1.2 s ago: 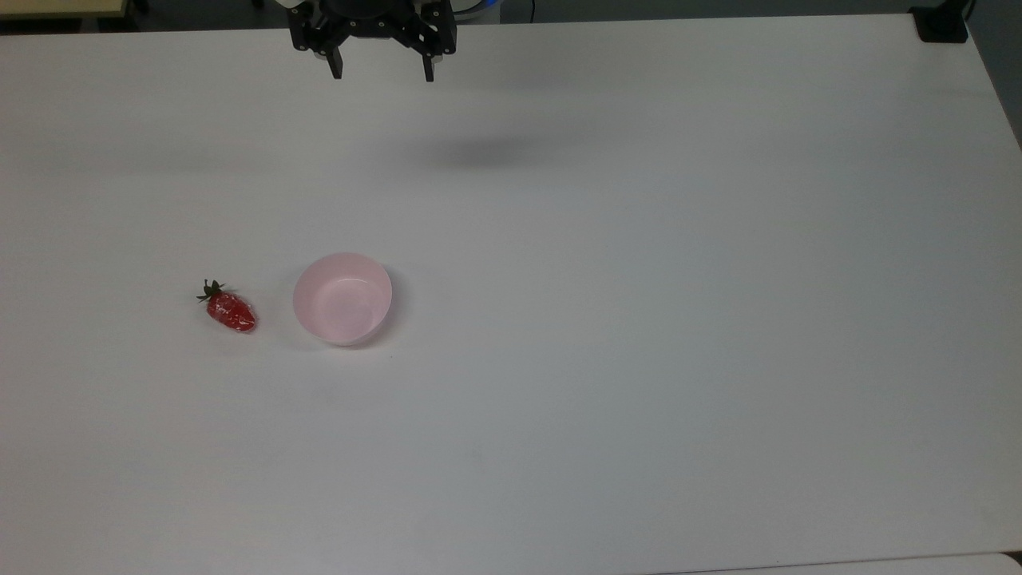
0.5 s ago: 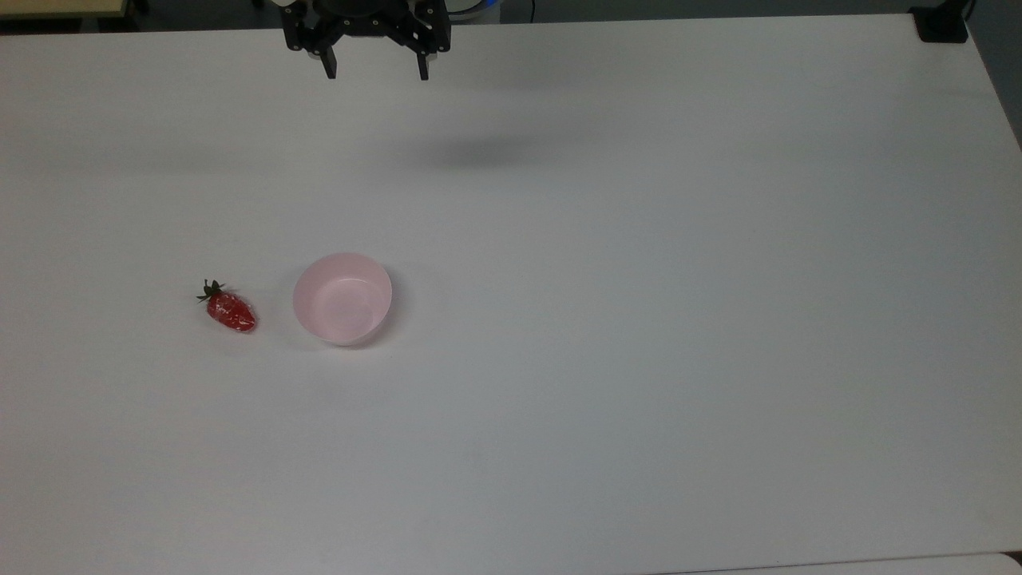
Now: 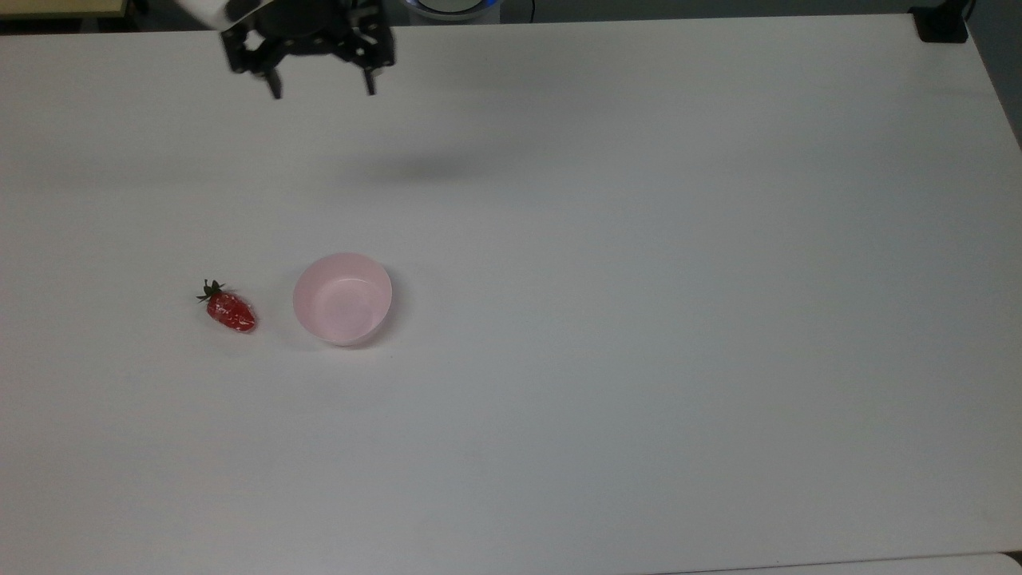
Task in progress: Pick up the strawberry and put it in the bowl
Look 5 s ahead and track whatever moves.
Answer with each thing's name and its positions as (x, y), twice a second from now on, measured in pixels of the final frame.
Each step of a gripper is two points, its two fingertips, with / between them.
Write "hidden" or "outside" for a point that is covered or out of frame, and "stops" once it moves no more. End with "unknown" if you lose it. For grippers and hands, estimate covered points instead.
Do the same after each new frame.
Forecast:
red strawberry: (228, 308) (228, 308) (228, 308) (228, 308) (228, 309) (225, 313) (223, 313) (224, 314) (225, 315) (204, 311) (195, 301)
gripper: (276, 93)/(361, 90) (150, 176)/(233, 181) (125, 247)/(205, 252) (185, 297)/(258, 297) (195, 309)/(255, 309) (205, 320)/(248, 320) (195, 321)/(236, 322) (194, 312)/(257, 312) (214, 313)/(246, 313) (205, 313)/(238, 314) (162, 300)/(199, 302)

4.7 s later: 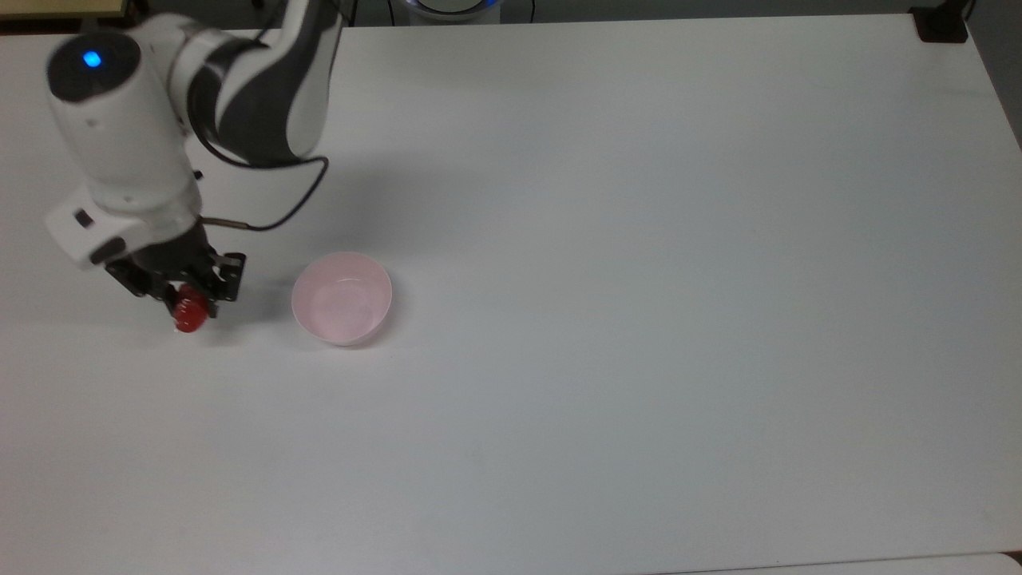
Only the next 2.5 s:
red strawberry: (190, 308) (198, 296) (290, 289) (351, 302) (360, 308) (358, 309)
gripper: (181, 310)/(215, 312) (184, 302)/(222, 304) (301, 290)/(339, 286) (296, 283)/(371, 274) (293, 209)/(375, 213) (324, 63)/(412, 60)

